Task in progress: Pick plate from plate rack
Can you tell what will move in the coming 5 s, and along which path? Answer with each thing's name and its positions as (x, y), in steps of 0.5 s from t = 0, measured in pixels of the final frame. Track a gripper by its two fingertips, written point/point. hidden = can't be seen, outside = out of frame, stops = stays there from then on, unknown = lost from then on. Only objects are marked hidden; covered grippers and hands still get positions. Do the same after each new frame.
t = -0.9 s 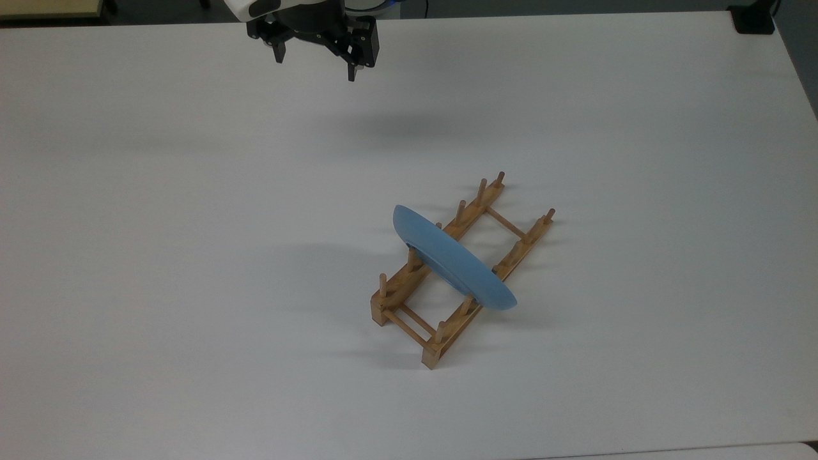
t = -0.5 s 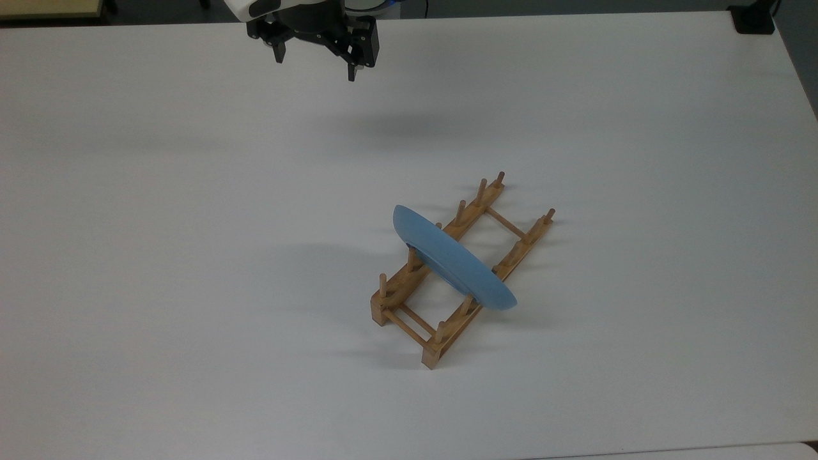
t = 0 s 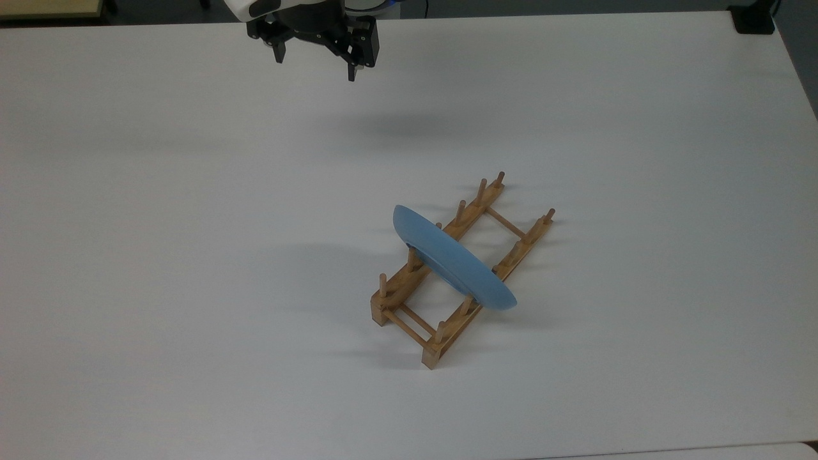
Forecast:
gripper: (285, 58)/(350, 75) (286, 82)/(352, 96) (311, 128)/(381, 126) (372, 178)/(418, 171) (378, 211)/(410, 206) (393, 210)/(412, 208) (390, 209)/(419, 206) (405, 223)/(432, 219) (418, 228)/(423, 227) (414, 223)/(420, 222) (414, 210)/(422, 211)

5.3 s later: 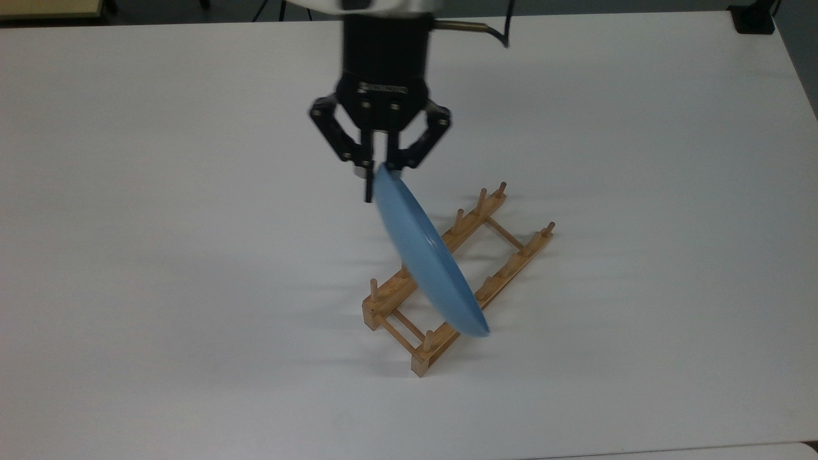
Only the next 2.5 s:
blue plate: (431, 249) (324, 200) (288, 153) (276, 142) (265, 139) (265, 139)
gripper: (370, 198)/(378, 199) (271, 153)/(277, 154) (238, 129)/(243, 128) (223, 130)/(230, 129) (183, 123)/(224, 120) (226, 86)/(291, 95)

